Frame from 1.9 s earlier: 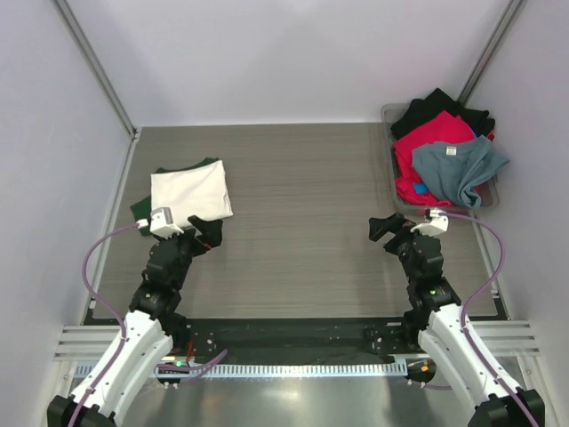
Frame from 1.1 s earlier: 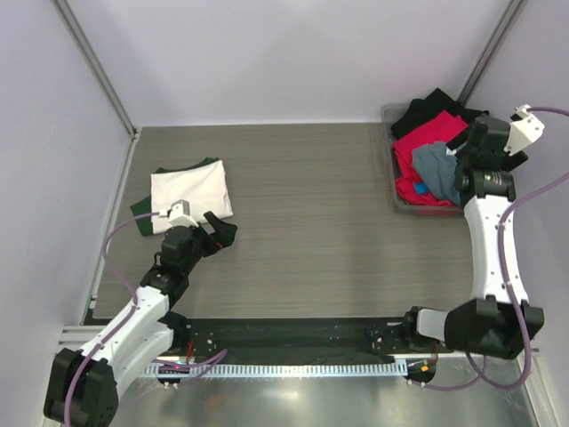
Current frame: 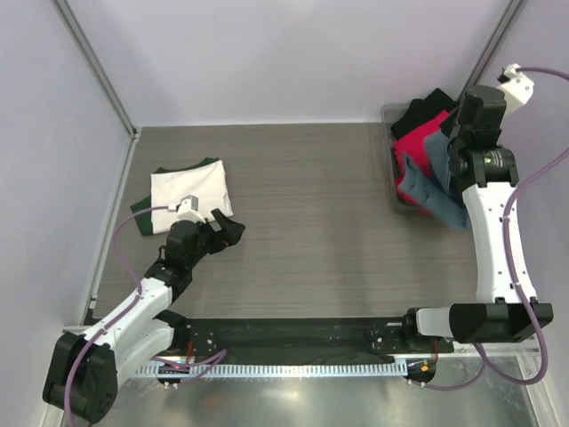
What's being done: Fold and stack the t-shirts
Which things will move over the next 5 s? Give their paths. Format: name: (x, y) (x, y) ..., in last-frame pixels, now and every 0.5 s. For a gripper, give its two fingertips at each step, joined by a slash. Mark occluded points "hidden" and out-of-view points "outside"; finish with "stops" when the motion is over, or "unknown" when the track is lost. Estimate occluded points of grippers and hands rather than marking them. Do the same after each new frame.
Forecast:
blue-gray t-shirt: (443, 178) (361, 160) (275, 215) (310, 214) (316, 213) (322, 212) (323, 212) (323, 212) (323, 212) (322, 215) (306, 217)
folded white t-shirt: (190, 197) (190, 197) (190, 197) (190, 197) (190, 197) (186, 193) (161, 190) stops
folded dark green t-shirt: (179, 196) (179, 196) (179, 196) (179, 196) (179, 196) (176, 193) (156, 189) stops
robot's left gripper: (222, 233)/(243, 225) (222, 233)/(244, 226) (220, 228)/(241, 222) (217, 230)/(239, 223) (218, 226)/(241, 215) (214, 203)/(234, 191) (199, 203)/(219, 190) (235, 204)/(258, 197) (243, 205)/(264, 200) (261, 209)/(275, 206) (255, 194)/(256, 194)
robot's right gripper: (457, 117)/(457, 117) (370, 74)/(370, 74) (277, 114)/(277, 114) (389, 131)/(394, 133) (350, 156)/(379, 162) (312, 202)/(331, 200) (321, 231)/(337, 228) (327, 233)/(336, 232) (333, 232)/(334, 231) (340, 224)/(340, 224) (344, 227)/(344, 227)

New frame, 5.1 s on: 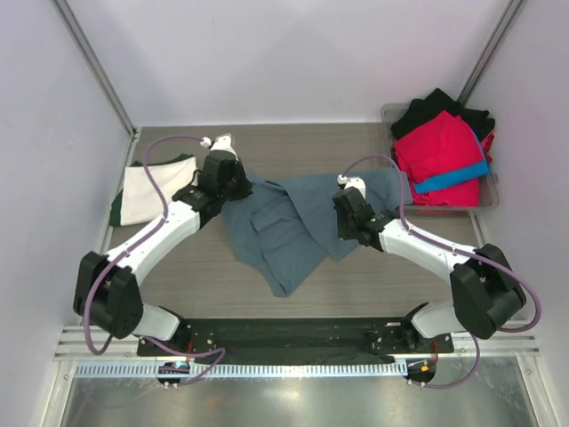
blue-gray t-shirt: (303, 218) (304, 217) (306, 213) (310, 200) (310, 184) (301, 185) (296, 224) (297, 231) (292, 224) (294, 233) (291, 253)
robot's left gripper: (249, 185)/(250, 185) (243, 195)/(244, 195) (240, 194)/(240, 194) (236, 197)/(237, 197) (218, 163)/(219, 162) (160, 147)/(161, 147) (156, 160)/(156, 160) (175, 166)/(176, 166) (172, 168)/(172, 168) (159, 175)/(160, 175) (128, 199)/(129, 200)
robot's right gripper: (345, 229)/(345, 229) (327, 256)/(341, 252) (329, 247)/(330, 247) (366, 156)/(366, 156) (425, 103)/(425, 103) (478, 135)/(478, 135) (451, 160)/(451, 160) (457, 168)/(457, 168) (457, 168)/(457, 168) (468, 169)/(468, 169) (513, 189)/(513, 189)

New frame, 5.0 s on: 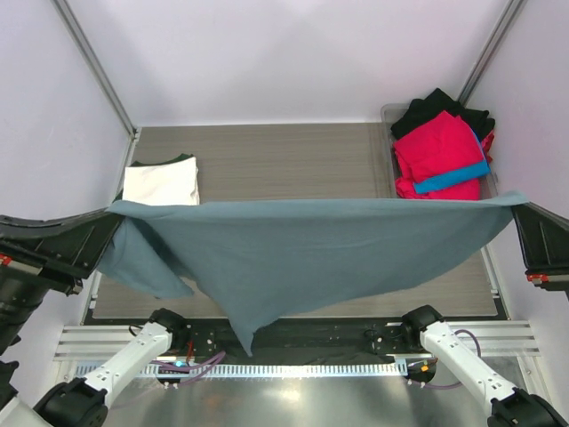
blue-gray t-shirt: (290, 252) (305, 274) (300, 247) (296, 207) (294, 209) (293, 209) (293, 209) (293, 209) (295, 211) (298, 214) (299, 214)
robot's left gripper: (125, 202)/(126, 202) (220, 179)/(220, 179) (231, 167)/(232, 167) (211, 131)/(235, 120) (189, 162)/(215, 144) (190, 204)/(215, 188) (215, 178)/(235, 167) (225, 169)/(236, 163) (212, 167)/(213, 167) (215, 184)/(229, 173) (228, 167)/(233, 162)
robot's right gripper: (514, 190)/(514, 190) (394, 160)/(395, 160) (360, 154)/(360, 154) (345, 105)/(368, 115) (372, 146)/(397, 160) (370, 208)/(386, 217) (343, 227)/(360, 232) (341, 233)/(358, 238) (359, 244)/(359, 244) stops

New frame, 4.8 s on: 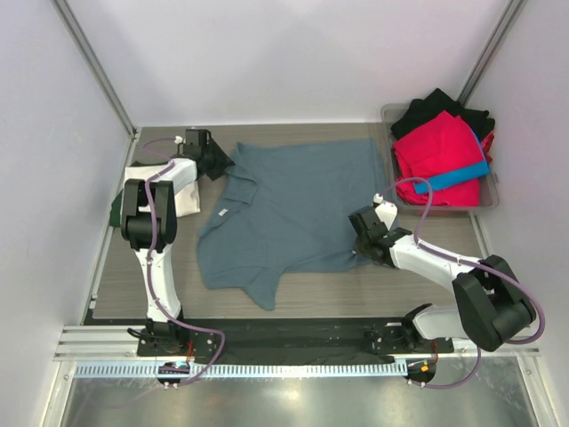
robot's left gripper: (225, 171)/(233, 163) (230, 166)/(230, 166) (210, 126)/(213, 124) (195, 155)/(216, 139) (195, 182)/(220, 165) (190, 248)/(214, 231) (181, 260)/(204, 237) (181, 260)/(204, 238) (198, 252)/(220, 234) (214, 250)/(237, 237) (226, 245)/(248, 239)
robot's right gripper: (361, 248)/(361, 248) (361, 246)/(361, 246) (360, 252)/(363, 253) (356, 247)/(376, 255) (376, 249)/(390, 257) (304, 269)/(317, 268) (264, 299)/(278, 295) (261, 303)/(261, 302) (268, 259)/(268, 259) (286, 242)/(287, 242) (290, 233)/(292, 234)

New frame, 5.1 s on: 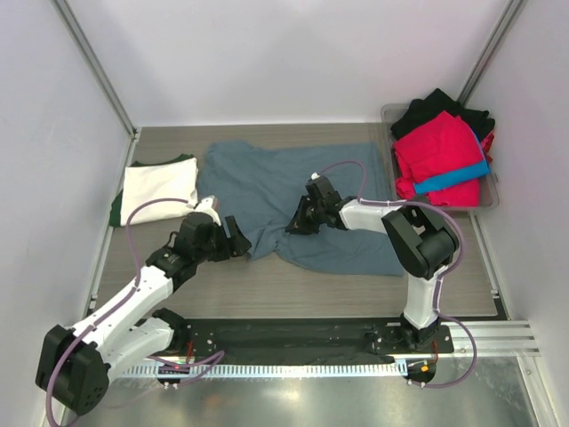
robot's left gripper: (231, 247)/(250, 243) (239, 249)/(255, 245) (246, 233)/(246, 233) (248, 247)/(249, 247) (237, 240)/(255, 230) (225, 256)/(242, 247) (228, 265)/(242, 259) (238, 262)/(247, 259) (244, 259)/(245, 259) (232, 257)/(233, 257) (214, 264)/(214, 264)
robot's right gripper: (288, 231)/(289, 231) (286, 229)/(287, 229) (295, 238)/(301, 240) (294, 243)/(307, 244) (302, 243)/(315, 243) (306, 242)/(320, 242) (310, 246)/(323, 246) (311, 245)/(324, 245) (316, 246)/(330, 246) (362, 255)/(378, 261) (395, 257)/(407, 269)

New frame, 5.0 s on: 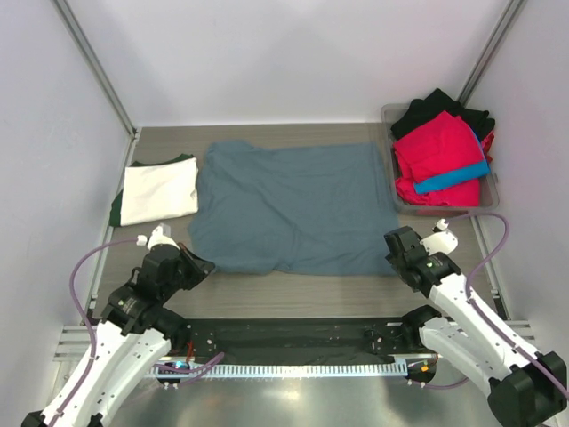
blue-gray t-shirt: (294, 211) (293, 212) (293, 211) (293, 207) (294, 201) (297, 195) stops
robot's left gripper: (212, 264)/(213, 264) (202, 262)/(203, 261) (204, 263)/(205, 263) (200, 252)/(200, 252) (205, 220)/(205, 220) (210, 204)/(210, 204) (208, 188)/(209, 188) (205, 186)/(205, 186) (210, 179)/(211, 178) (204, 181)/(225, 169) (203, 222)/(224, 207)
robot's right gripper: (396, 257)/(408, 270) (393, 269)/(403, 279) (398, 271)/(398, 271) (396, 248)/(396, 248) (392, 222)/(392, 222) (400, 208)/(400, 208) (393, 200)/(393, 200) (387, 200)/(387, 200) (388, 191)/(388, 191) (379, 180)/(393, 192) (387, 213)/(400, 226)

